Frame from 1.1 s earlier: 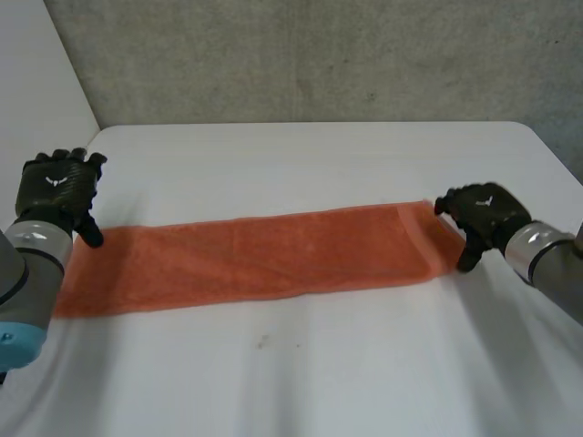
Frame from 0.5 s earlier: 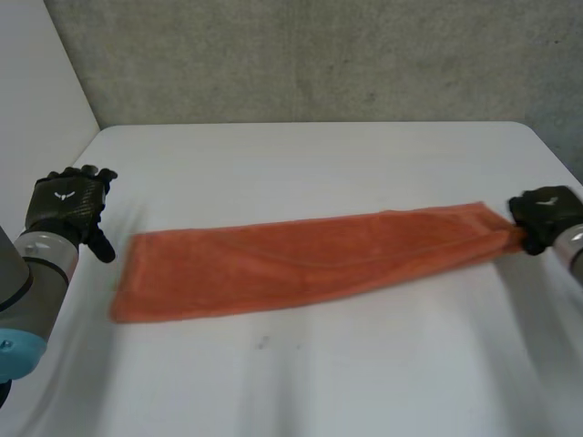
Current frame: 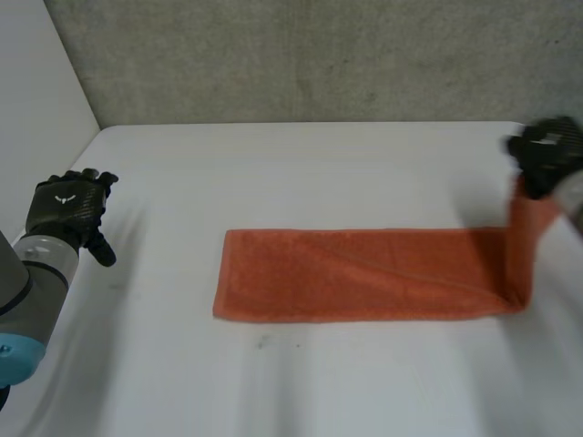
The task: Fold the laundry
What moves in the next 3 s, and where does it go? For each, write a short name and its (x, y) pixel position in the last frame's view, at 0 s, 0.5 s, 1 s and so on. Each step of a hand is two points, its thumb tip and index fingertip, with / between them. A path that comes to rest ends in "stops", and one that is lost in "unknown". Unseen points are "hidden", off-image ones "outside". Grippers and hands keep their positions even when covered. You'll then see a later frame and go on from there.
orange towel: (384, 270) (325, 271) (325, 271) (324, 270) (306, 270) (280, 271) (280, 271)
left hand: (110, 262)/(115, 178) (117, 267)/(124, 182) (205, 271)/(226, 187) (241, 291)/(269, 209) (199, 285)/(219, 197) (204, 274)/(214, 185) (238, 286)/(247, 204)
right hand: (533, 192)/(510, 147) (249, 322)/(206, 282) (359, 280)/(324, 206) (427, 297)/(404, 238) (350, 291)/(318, 245) (273, 296)/(239, 233) (320, 272)/(298, 198)

